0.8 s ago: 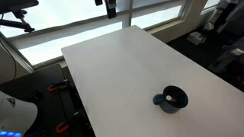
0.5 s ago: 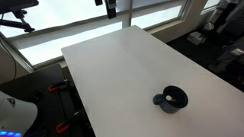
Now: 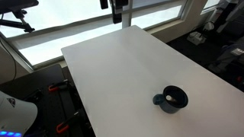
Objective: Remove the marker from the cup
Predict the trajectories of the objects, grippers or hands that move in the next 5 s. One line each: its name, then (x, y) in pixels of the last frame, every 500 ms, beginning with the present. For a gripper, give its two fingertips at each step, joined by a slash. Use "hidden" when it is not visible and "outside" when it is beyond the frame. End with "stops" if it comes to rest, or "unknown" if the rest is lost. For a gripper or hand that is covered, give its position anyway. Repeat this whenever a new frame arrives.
gripper: (118, 22)/(106, 9) (140, 38)/(125, 20) (150, 49)/(135, 28) (149, 48)/(134, 26) (155, 50)/(140, 29) (178, 51)/(160, 33) (186, 68)/(170, 47) (184, 78)/(170, 59) (183, 82)/(169, 64) (183, 83)/(169, 64) (182, 85)/(169, 66)

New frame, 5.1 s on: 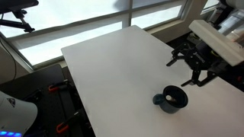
marker with white end: (172, 100) (172, 100) (172, 100) (172, 100) (171, 99) (174, 98) (180, 86) (177, 67) (163, 58) (162, 61) (165, 64)
dark teal mug: (172, 99) (172, 99) (172, 99) (172, 99) (171, 99) (172, 99) (178, 96) stops
gripper: (182, 85)/(168, 67) (180, 93)/(167, 75) (178, 101)/(171, 88) (174, 103)/(169, 93) (167, 101)/(165, 97) (171, 101)/(169, 97) (178, 91)/(175, 87) (178, 70)/(175, 67) (163, 59)/(160, 57) (161, 64)/(158, 63) (167, 67)/(162, 64)

